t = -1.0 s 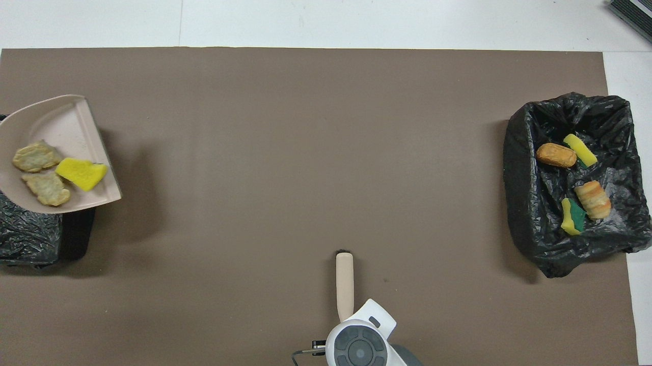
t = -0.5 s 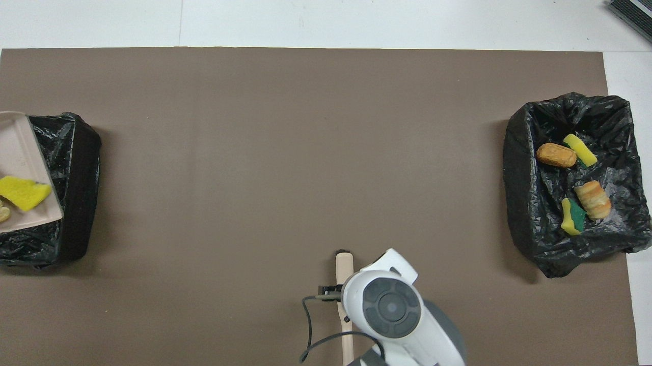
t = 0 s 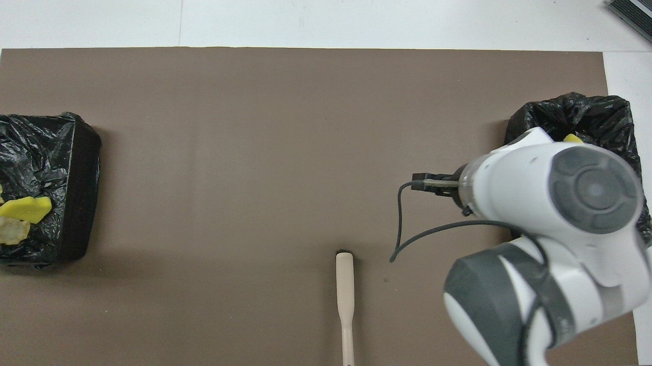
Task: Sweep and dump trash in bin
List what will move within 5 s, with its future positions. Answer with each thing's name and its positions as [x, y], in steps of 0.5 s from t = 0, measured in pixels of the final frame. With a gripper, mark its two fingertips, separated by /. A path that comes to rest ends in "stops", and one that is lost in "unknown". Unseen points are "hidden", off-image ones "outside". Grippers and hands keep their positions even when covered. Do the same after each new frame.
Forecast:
beige dustpan: hidden hidden hidden [117, 147] [192, 139] [292, 141] [325, 146] [334, 148] stops
robot's left gripper: outside outside outside [33, 197]/[22, 184] [176, 191]/[161, 185] [291, 191]/[278, 189] [326, 190]/[313, 188] [337, 187]/[324, 186] [340, 188]/[321, 187] [345, 183]/[306, 181] [255, 153]/[203, 151]
robot's right gripper: [474, 189]/[425, 183] [564, 175]/[504, 163] outside/[608, 177] outside/[588, 193] outside/[593, 208] outside/[586, 209] outside/[585, 206] outside/[596, 198] outside/[611, 198] outside/[610, 201] outside/[604, 200]

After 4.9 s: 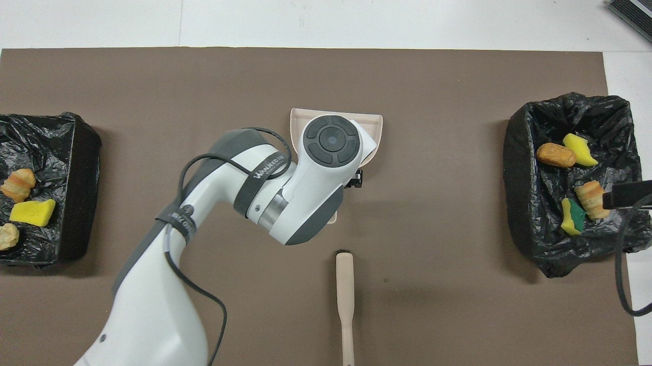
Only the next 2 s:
robot's left gripper: [296, 162]/[248, 161] [142, 167]/[78, 163] [84, 171]/[21, 167] [79, 167]/[16, 158] [77, 180]/[13, 171]

